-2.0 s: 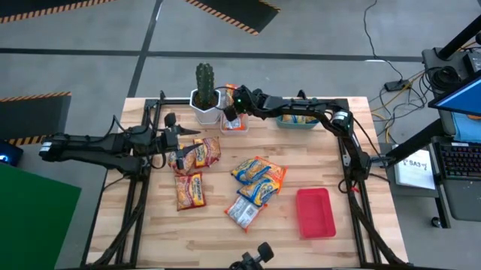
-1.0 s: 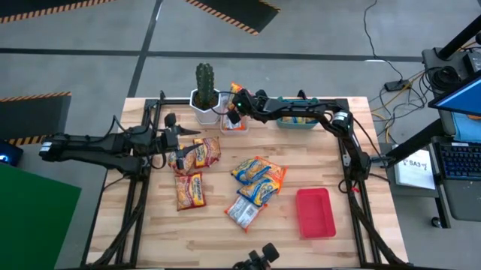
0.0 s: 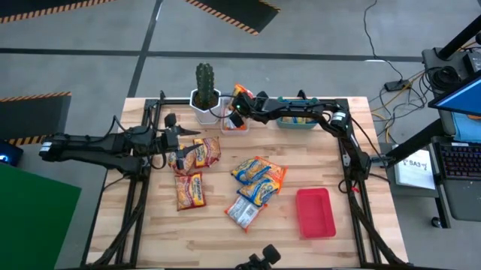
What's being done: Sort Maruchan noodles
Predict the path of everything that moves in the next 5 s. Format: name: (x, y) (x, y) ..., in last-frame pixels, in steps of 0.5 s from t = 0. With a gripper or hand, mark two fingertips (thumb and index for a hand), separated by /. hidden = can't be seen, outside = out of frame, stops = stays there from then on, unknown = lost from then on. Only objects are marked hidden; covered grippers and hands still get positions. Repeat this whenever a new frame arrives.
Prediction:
human hand: outside outside outside (272, 260)/(279, 252) (268, 261)/(276, 254) (263, 262)/(270, 255) (256, 266)/(262, 261) (257, 265)/(254, 253) (262, 265)/(258, 250) outside outside
robot's left gripper: (201, 133)/(203, 143) (200, 133)/(202, 143) (200, 133)/(202, 143) (200, 133)/(202, 143) (200, 134)/(202, 143) (200, 134)/(202, 143) (200, 133)/(202, 143) (200, 133)/(202, 143) (200, 134)/(202, 143) (200, 136)/(202, 144) (212, 145)/(213, 153)
robot's right gripper: (245, 106)/(245, 106) (246, 106)/(250, 103) (241, 88)/(249, 82) (243, 89)/(247, 83) (242, 94)/(245, 88) (239, 97)/(243, 92) (237, 96)/(237, 96) (229, 98)/(229, 98) (233, 101)/(233, 99) (237, 103)/(240, 96) (237, 150)/(238, 140)

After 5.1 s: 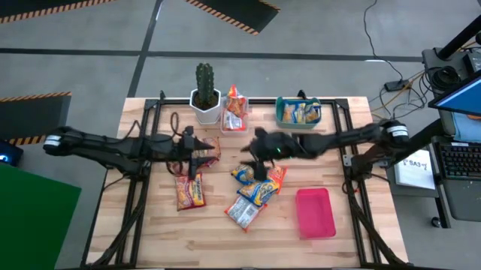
robot's left gripper: (215, 148)/(216, 157) (223, 153)/(224, 162) (230, 156)/(231, 164) (239, 167)/(240, 175) (241, 176)/(241, 185) (239, 178)/(239, 186) (236, 177)/(236, 186) (233, 173)/(233, 181) (234, 172)/(235, 181) (240, 175)/(241, 183) (239, 175)/(240, 180)
robot's right gripper: (240, 161)/(240, 151) (254, 184)/(255, 176) (259, 174)/(264, 167) (260, 165)/(265, 159) (265, 161)/(270, 155) (267, 170)/(270, 162) (269, 172)/(271, 163) (259, 177)/(259, 167) (261, 161)/(263, 151) (268, 160)/(273, 156) (258, 164)/(265, 160)

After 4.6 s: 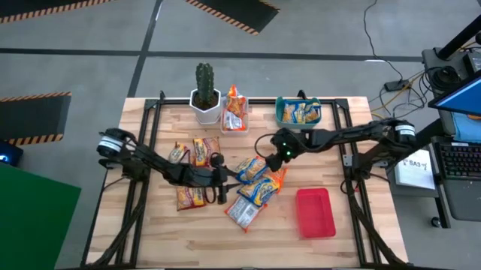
blue noodle packet: (251, 170) (250, 170) (248, 170) (247, 170) (249, 166) (262, 142) (289, 110) (286, 110) stops
robot's left gripper: (240, 175)/(241, 183) (239, 175)/(240, 179) (239, 176)/(239, 178) (239, 176)/(239, 178) (238, 176)/(239, 178) (232, 168)/(233, 171) (230, 162)/(230, 165) (232, 164)/(232, 167) (234, 165)/(234, 167) (234, 165)/(234, 168) (233, 169)/(234, 171)
robot's right gripper: (266, 163)/(271, 159) (258, 164)/(266, 160) (248, 168)/(254, 165) (248, 168)/(251, 166) (248, 164)/(248, 164) (261, 135)/(261, 134) (288, 104)/(288, 104) (285, 107)/(286, 107) (274, 109)/(279, 107) (272, 114)/(278, 111) (275, 111)/(282, 107)

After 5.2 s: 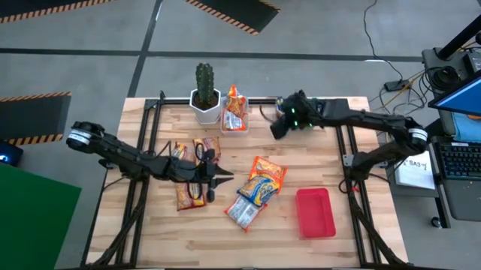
orange noodle packet: (268, 174) (268, 174) (264, 173) (260, 172) (263, 163) (264, 164) (264, 164) (264, 164) (263, 164) (262, 164) (258, 157)
robot's left gripper: (233, 175)/(233, 178) (233, 179)/(233, 182) (233, 179)/(233, 182) (233, 179)/(233, 181) (234, 177)/(234, 180) (236, 171)/(236, 174) (249, 170)/(249, 172) (252, 167)/(251, 169) stops
robot's right gripper: (273, 126)/(279, 121) (279, 168)/(284, 162) (272, 172)/(277, 166) (269, 169)/(271, 167) (270, 159)/(270, 159) (279, 162)/(279, 162) (280, 163)/(286, 160) (277, 159)/(286, 156) (270, 162)/(279, 159) (261, 165)/(267, 162) (263, 163)/(263, 163)

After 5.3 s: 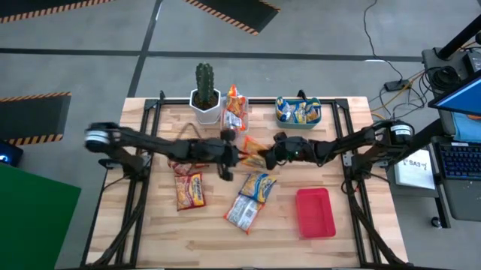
orange noodle packet: (256, 152) (242, 128) (232, 114) (234, 117) stops
robot's left gripper: (247, 155)/(247, 157) (225, 135)/(225, 137) (209, 127)/(210, 129) (209, 127)/(210, 130) (209, 127)/(210, 130) (209, 127)/(210, 129) (209, 127)/(210, 129) (209, 137)/(210, 139) (209, 162)/(209, 164) (214, 171)/(215, 175) (212, 159)/(214, 168)
robot's right gripper: (258, 152)/(258, 151) (242, 124)/(242, 123) (232, 115)/(232, 114) (233, 115)/(235, 113) (239, 106)/(244, 102) (241, 109)/(241, 109) (241, 113)/(241, 113) (248, 119)/(248, 119) (264, 159)/(264, 159) (268, 168)/(268, 168) (267, 168)/(267, 168)

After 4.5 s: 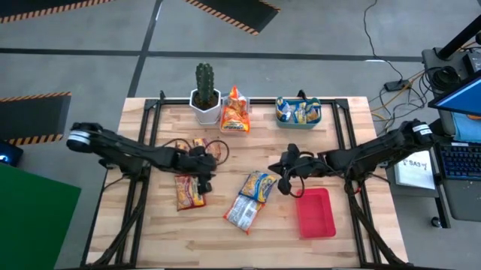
dark red noodle packet: (207, 152) (207, 152) (207, 152) (210, 155) (225, 164) (228, 167) (228, 166) (227, 166) (226, 165) (222, 165) (221, 167)
robot's left gripper: (214, 171)/(215, 175) (212, 159)/(214, 168) (216, 159)/(217, 166) (218, 166)/(218, 166) (231, 168)/(231, 168) (233, 168)/(233, 168) (221, 172)/(221, 172) stops
robot's right gripper: (268, 168)/(268, 168) (267, 168)/(267, 168) (267, 168)/(267, 168) (266, 168)/(266, 168) (264, 168)/(265, 163) (247, 175)/(249, 163) (242, 164)/(247, 156) (239, 164)/(247, 157) (235, 163)/(244, 158) (221, 167)/(226, 162) (222, 166)/(222, 165)

